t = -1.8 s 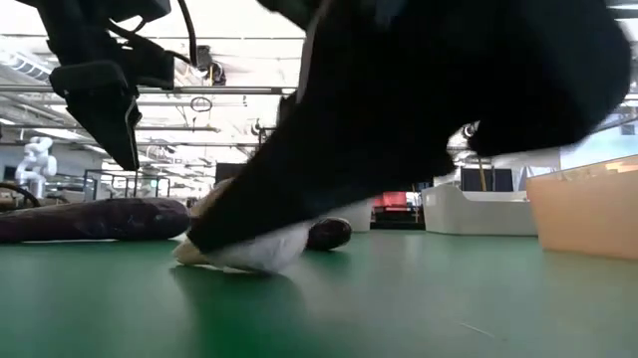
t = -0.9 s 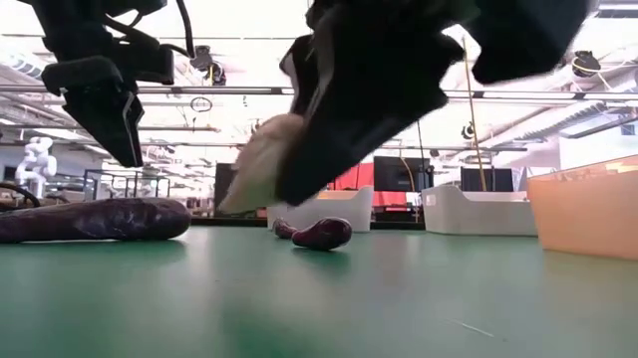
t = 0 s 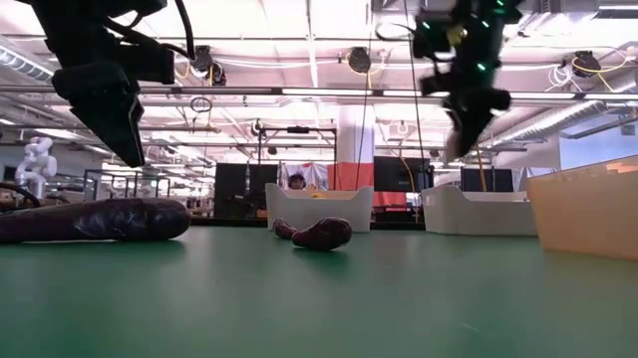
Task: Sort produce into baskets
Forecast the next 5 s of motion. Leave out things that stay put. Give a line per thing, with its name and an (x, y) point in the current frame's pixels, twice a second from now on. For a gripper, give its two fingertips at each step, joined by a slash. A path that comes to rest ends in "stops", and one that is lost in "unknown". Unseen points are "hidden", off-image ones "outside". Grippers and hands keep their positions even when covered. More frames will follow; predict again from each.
large white garlic bulb: (459, 143) (474, 173) hidden hidden hidden hidden hidden hidden hidden hidden hidden
white garlic bulb: hidden hidden hidden hidden hidden hidden hidden hidden hidden (240, 42) (339, 80)
robot's left gripper: (142, 166)/(138, 167) (143, 165)/(138, 167) (142, 166)/(136, 168) (114, 142)/(96, 114) outside outside outside outside outside (193, 52)/(169, 41) (374, 77)/(375, 70)
robot's right gripper: (461, 157)/(457, 154) (476, 180)/(479, 176) (480, 184)/(483, 177) (407, 111)/(412, 126) (381, 7)/(367, 43) outside/(364, 34) outside/(351, 28) outside/(351, 29) outside/(351, 30) (425, 63)/(404, 101) (527, 138)/(496, 153)

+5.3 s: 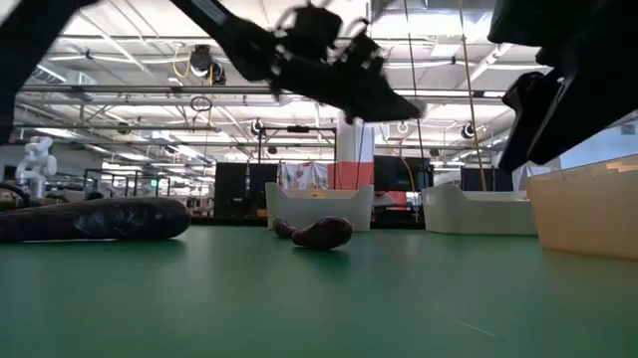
robot's left gripper: (415, 117)/(420, 113) (445, 151)/(453, 147) (439, 154)/(448, 149) (432, 156)/(448, 148) (354, 140)/(361, 130) (235, 126)/(224, 107) (166, 187)/(165, 184) (130, 219)/(131, 223) (133, 226)/(134, 229) (184, 196)/(185, 195) (356, 135)/(363, 132)
robot's right gripper: (530, 162)/(503, 172) (526, 156)/(501, 169) (517, 142)/(491, 160) (479, 123)/(458, 144) (481, 124)/(458, 144) (490, 125)/(462, 145) (497, 127)/(463, 144) (490, 125)/(459, 143) (489, 125)/(458, 142) (488, 125)/(457, 142) (468, 132)/(445, 146)

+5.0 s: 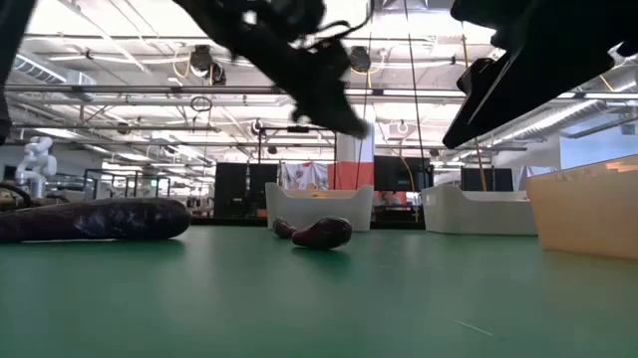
white garlic bulb: (359, 129) (443, 153) (469, 167) hidden hidden hidden hidden hidden hidden hidden hidden
robot's left gripper: (356, 135)/(363, 132) (452, 158)/(461, 155) (471, 167)/(480, 165) (460, 174)/(475, 171) (430, 170)/(445, 167) (332, 130)/(338, 123) (263, 56)/(264, 42) (182, 53)/(174, 30) (170, 125)/(181, 117) (163, 147)/(175, 142) (164, 149)/(176, 143)
robot's right gripper: (468, 132)/(445, 146) (483, 153)/(458, 160) (483, 154)/(459, 161) (482, 153)/(459, 160) (481, 152)/(458, 160) (431, 120)/(425, 136) (365, 78)/(374, 112) (342, 90)/(353, 119) (215, 123)/(222, 136) (138, 178)/(152, 179) (140, 224)/(152, 219)

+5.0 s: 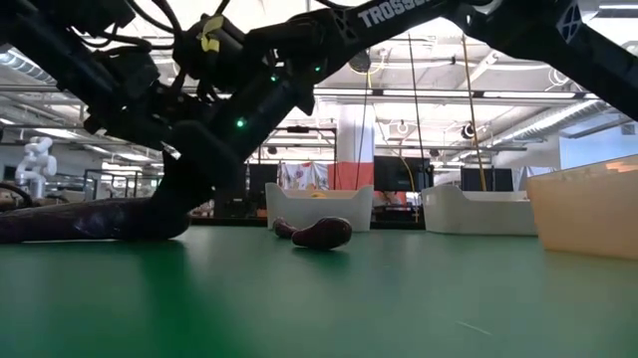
long purple eggplant: (92, 221) (129, 164) (291, 67) (425, 3) hidden hidden hidden hidden hidden hidden hidden
robot's left gripper: (164, 149)/(176, 143) (173, 149)/(183, 143) (174, 148)/(184, 143) (174, 148)/(184, 143) (174, 148)/(184, 142) (174, 148)/(184, 142) (173, 149)/(183, 144) (169, 155)/(182, 146) (180, 98)/(184, 89) (176, 89)/(175, 79) (176, 90)/(175, 81)
robot's right gripper: (140, 224)/(152, 219) (173, 178)/(178, 181) (368, 56)/(357, 82) outside outside outside outside outside/(478, 63) (281, 45)/(302, 95) (238, 170)/(276, 188) (255, 225)/(292, 228)

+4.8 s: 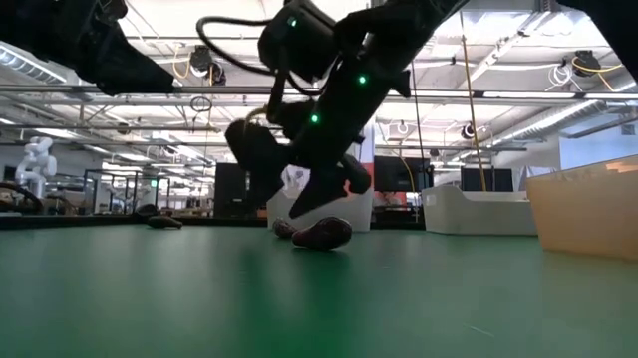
small purple eggplant: (286, 230) (284, 230) (380, 159) (475, 88) (626, 95) hidden hidden hidden hidden hidden hidden
robot's right gripper: (250, 208)/(289, 214) (264, 226)/(286, 228) (281, 181)/(284, 181) (440, 83)/(442, 86) outside outside outside (489, 124)/(489, 131) (269, 136)/(278, 140) (186, 170)/(202, 170) (167, 174)/(184, 173)

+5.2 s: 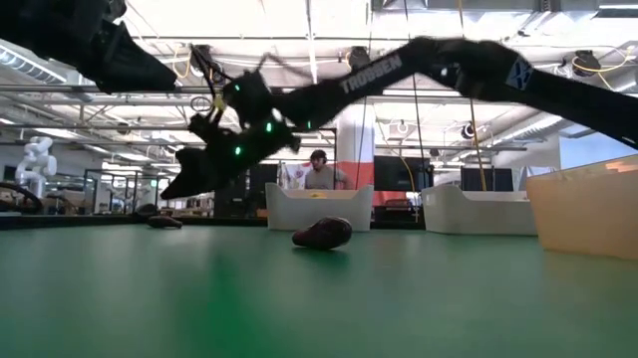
small slender purple eggplant: (164, 223) (164, 223) (164, 223) (85, 224) (40, 226) (19, 227) (13, 228) (12, 229) (12, 229) (101, 191) (229, 135)
robot's left gripper: (176, 88)/(178, 79) (164, 132)/(173, 128) (164, 202)/(171, 203) (165, 225)/(169, 229) (167, 221)/(175, 216) (85, 190)/(84, 181) (55, 196)/(44, 194) outside outside (39, 226)/(33, 225) (323, 117)/(322, 106)
robot's right gripper: (163, 188)/(180, 187) (255, 122)/(261, 134) (348, 32)/(341, 60) outside/(422, 16) (446, 52)/(433, 82) (442, 79)/(426, 103) stops

